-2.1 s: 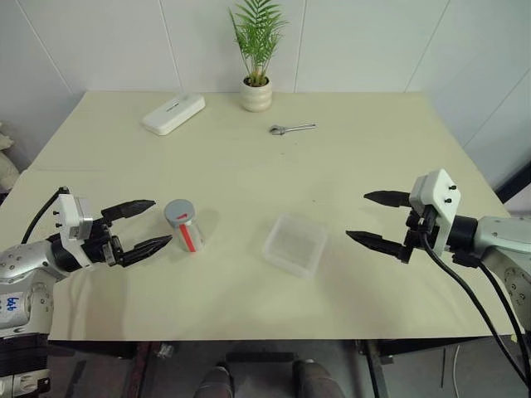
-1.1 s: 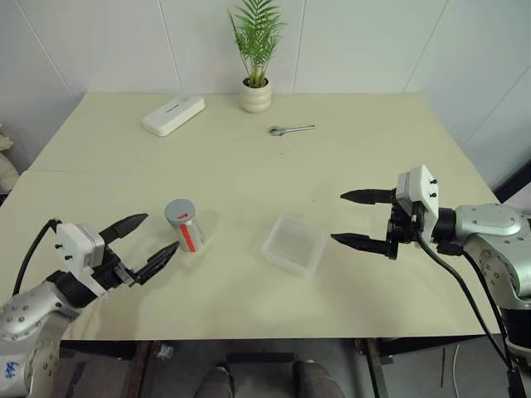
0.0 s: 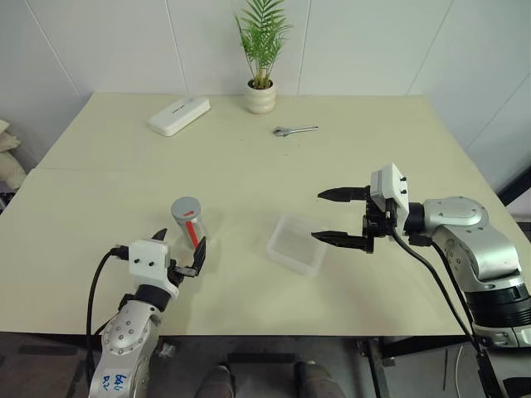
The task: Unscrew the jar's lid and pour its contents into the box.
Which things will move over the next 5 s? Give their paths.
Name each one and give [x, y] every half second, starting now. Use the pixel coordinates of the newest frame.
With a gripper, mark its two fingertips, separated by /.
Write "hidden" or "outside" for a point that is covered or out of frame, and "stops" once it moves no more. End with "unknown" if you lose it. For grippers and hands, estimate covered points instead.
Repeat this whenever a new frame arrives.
clear jar with grey lid: [191, 223] [191, 223] [191, 222] [202, 218] [229, 213] [257, 212] [267, 211] [268, 211] [269, 211] stops
left gripper: [167, 228]/[205, 236] [178, 216]/[215, 222] [177, 208]/[209, 212] [193, 206]/[216, 212] [227, 200]/[244, 215] [259, 198]/[271, 219] [267, 197]/[281, 221] [269, 197]/[281, 221] [270, 197]/[282, 222] [275, 195]/[282, 224] [275, 199]/[280, 228]
right gripper: [317, 196]/[311, 234] [317, 197]/[309, 235] [318, 195]/[309, 233] [314, 187]/[301, 223] [304, 171]/[280, 203] [282, 151]/[248, 180] [272, 168]/[240, 196] [267, 175]/[245, 197] [265, 175]/[246, 200] [260, 175]/[248, 206] [255, 177]/[245, 215]

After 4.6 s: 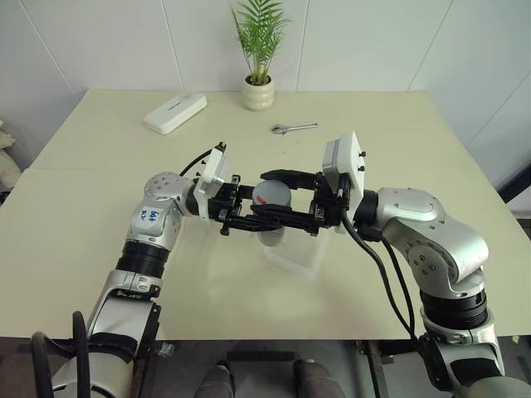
right gripper: [260, 176]/[250, 206] [253, 177]/[244, 217] [249, 175]/[238, 221] [252, 169]/[238, 213] [271, 164]/[254, 206] [279, 162]/[259, 201] [255, 163]/[234, 202] [253, 170]/[234, 208] [266, 173]/[247, 211] [294, 175]/[272, 212] [302, 175]/[283, 215]

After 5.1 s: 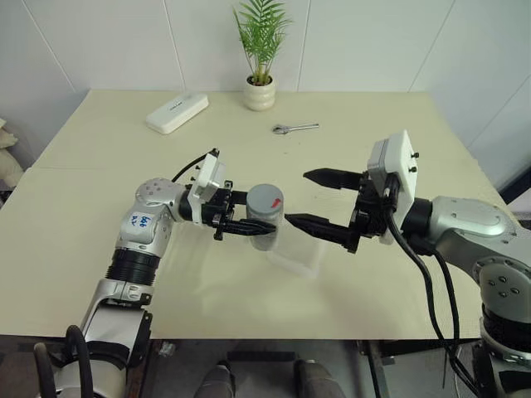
right gripper: [303, 175]/[284, 216] [268, 171]/[249, 211] [254, 170]/[235, 209] [270, 174]/[251, 212] [277, 168]/[258, 208] [284, 162]/[264, 204] [268, 167]/[249, 208] [255, 169]/[238, 208] [268, 171]/[251, 210] [285, 176]/[266, 214] [300, 175]/[279, 214]

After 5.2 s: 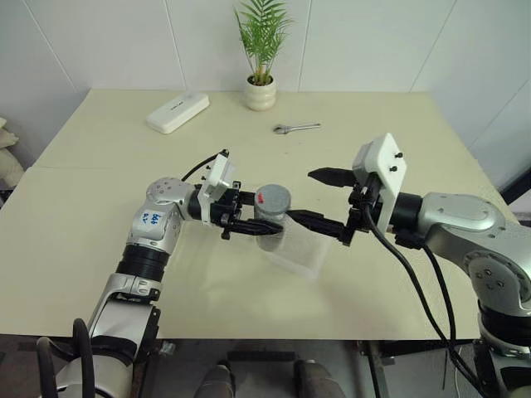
right gripper: [307, 174]/[285, 212] [303, 182]/[284, 221] [287, 180]/[268, 218] [270, 178]/[251, 216] [266, 182]/[254, 210] [265, 179]/[252, 206] [264, 181]/[254, 210] [263, 180]/[253, 210] [260, 179]/[251, 209] [258, 177]/[249, 206] [257, 176]/[248, 205]

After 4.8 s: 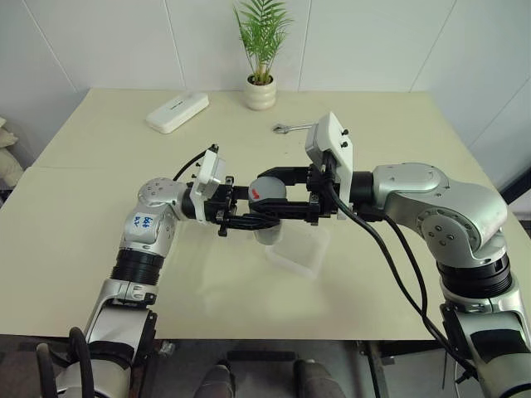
clear jar with grey lid: [267, 210] [266, 210] [269, 207] [273, 203] [276, 203] [274, 208] [271, 209] [266, 204] stops
left gripper: [273, 194]/[280, 221] [272, 194]/[279, 221] [275, 191]/[282, 219] [280, 188]/[285, 216] [282, 188]/[287, 216] [279, 193]/[285, 223] [276, 193]/[282, 223] [271, 189]/[277, 219] stops
right gripper: [257, 176]/[248, 205] [256, 176]/[247, 204] [258, 172]/[250, 201] [261, 168]/[254, 198] [263, 167]/[257, 197] [260, 174]/[257, 206] [254, 174]/[254, 208] [249, 170]/[252, 203] [248, 168]/[249, 202] stops

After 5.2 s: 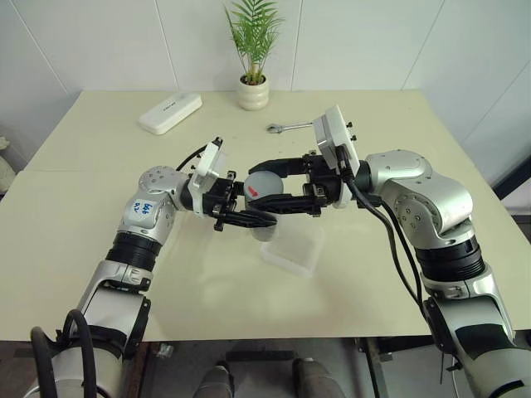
clear jar with grey lid: [264, 206] [263, 204] [269, 204] [271, 197] [270, 195] [271, 197] [271, 200] [271, 200] [285, 213] [283, 209] [279, 207]
left gripper: [270, 192]/[277, 221] [269, 190]/[277, 220] [274, 191]/[283, 220] [276, 184]/[287, 211] [274, 184]/[286, 209] [274, 186]/[286, 210] [275, 188]/[286, 212] [275, 188]/[286, 212] [290, 202]/[300, 226] [289, 198]/[299, 221] [285, 196]/[295, 219]
right gripper: [248, 171]/[247, 204] [247, 169]/[247, 203] [255, 170]/[252, 202] [261, 161]/[252, 191] [265, 159]/[250, 186] [267, 161]/[248, 185] [268, 164]/[248, 187] [269, 164]/[248, 187] [274, 155]/[247, 182] [294, 146]/[265, 172] [286, 145]/[260, 174]

